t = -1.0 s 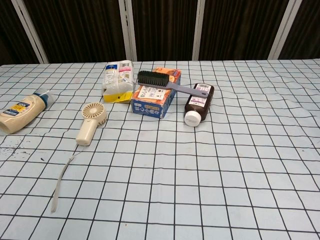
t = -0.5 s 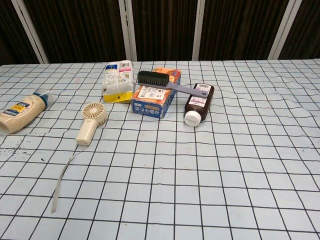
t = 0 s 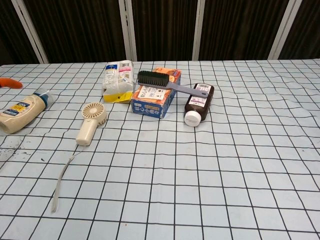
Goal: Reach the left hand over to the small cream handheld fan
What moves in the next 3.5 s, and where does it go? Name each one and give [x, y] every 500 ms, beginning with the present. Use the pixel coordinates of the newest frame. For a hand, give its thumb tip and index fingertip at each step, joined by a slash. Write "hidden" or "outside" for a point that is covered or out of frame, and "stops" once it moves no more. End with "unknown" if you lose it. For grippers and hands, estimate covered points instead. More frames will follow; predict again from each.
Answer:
robot hand with orange fingertips: [0, 114]/[22, 86] [60, 134]/[78, 114] [70, 137]/[88, 118] [71, 138]/[88, 121] [73, 138]/[90, 120] [73, 136]/[90, 118] [74, 137]/[90, 119] [75, 137]/[92, 119]

